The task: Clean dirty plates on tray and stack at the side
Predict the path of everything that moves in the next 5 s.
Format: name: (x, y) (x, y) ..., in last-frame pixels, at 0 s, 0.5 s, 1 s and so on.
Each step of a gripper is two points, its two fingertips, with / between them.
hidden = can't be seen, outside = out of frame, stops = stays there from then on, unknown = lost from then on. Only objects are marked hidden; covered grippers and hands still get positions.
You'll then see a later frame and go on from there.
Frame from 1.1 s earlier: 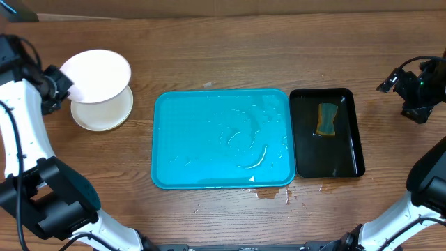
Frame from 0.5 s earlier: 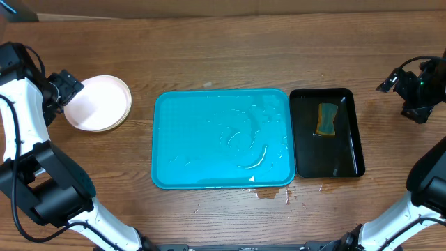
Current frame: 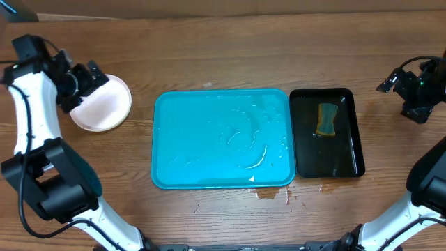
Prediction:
robot's left gripper: (87, 98)/(111, 78) (112, 89)/(138, 73) stops
robot's right gripper: (378, 90)/(402, 113) (378, 90)/(402, 113) (378, 89)/(402, 112) (369, 60)/(401, 79) (353, 79)/(399, 79) (388, 133)/outside (354, 137)/(404, 126) (329, 139)/(370, 129) (321, 144)/(357, 139) (325, 142)/(361, 139) (325, 142)/(361, 139)

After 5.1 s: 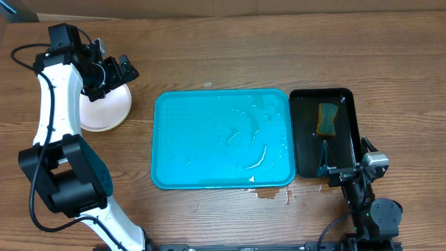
robot's left gripper: (112, 89)/(138, 74) (110, 86)/(136, 71) (85, 63)/(123, 52) (127, 149)/(159, 139) (126, 121)/(162, 123) (121, 139)/(156, 137) (121, 152)/(154, 146) (126, 147)/(163, 147) stops

